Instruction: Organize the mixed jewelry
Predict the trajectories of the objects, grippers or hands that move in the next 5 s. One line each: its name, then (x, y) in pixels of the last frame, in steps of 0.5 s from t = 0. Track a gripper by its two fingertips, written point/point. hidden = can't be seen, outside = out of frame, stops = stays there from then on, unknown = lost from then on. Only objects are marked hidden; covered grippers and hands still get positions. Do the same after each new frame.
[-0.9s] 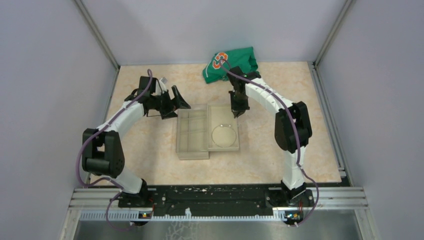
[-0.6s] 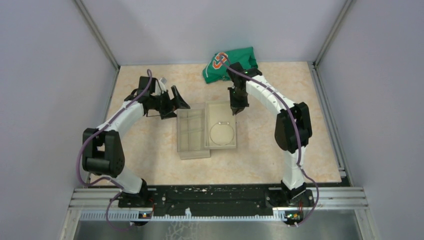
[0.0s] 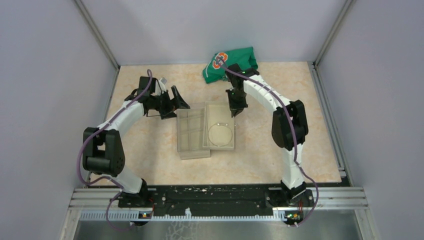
beige jewelry tray: (219, 126) (221, 127) (223, 129) (223, 131) (221, 131) (221, 130) (217, 129) (203, 129) (201, 129) stops
silver bangle: (220, 134) (223, 135) (223, 137) (222, 138) (221, 139) (220, 138) (216, 137) (204, 137) (203, 137) stops
robot's left gripper: (178, 115)/(190, 107) (178, 116)/(190, 108) (180, 116)/(191, 108) (180, 117)/(191, 109) (180, 118)/(191, 109) (180, 118)/(191, 110) (180, 118)/(192, 110) (181, 117)/(192, 109) (178, 119)/(190, 110) (176, 122)/(188, 114) (180, 126)/(192, 118)
robot's right gripper: (233, 116)/(234, 116) (234, 116)/(235, 116) (233, 117)/(233, 117) (233, 118)/(233, 118) (231, 119)/(232, 119) (232, 118)/(233, 118) (229, 118)/(230, 118) (215, 117)/(217, 117) (211, 107)/(220, 110) (225, 115)/(225, 115) (214, 120)/(214, 120)

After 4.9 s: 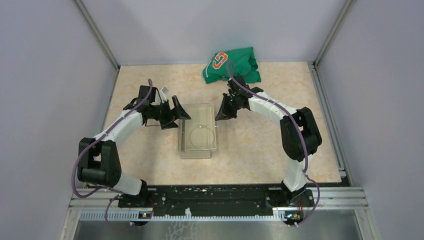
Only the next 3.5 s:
robot's left gripper: (178, 125)/(190, 118) (180, 126)/(192, 119) (176, 123)/(189, 116) (173, 122)/(186, 115) (176, 122)/(189, 115) (177, 123)/(189, 116) (177, 124)/(190, 118) (166, 95)/(181, 89)
robot's right gripper: (216, 119)/(216, 119) (210, 119)/(211, 119) (209, 117)/(209, 117) (213, 117)/(213, 117) (212, 118)/(212, 119) (220, 129)/(221, 129) (209, 136)/(209, 136) (236, 91)/(251, 91)

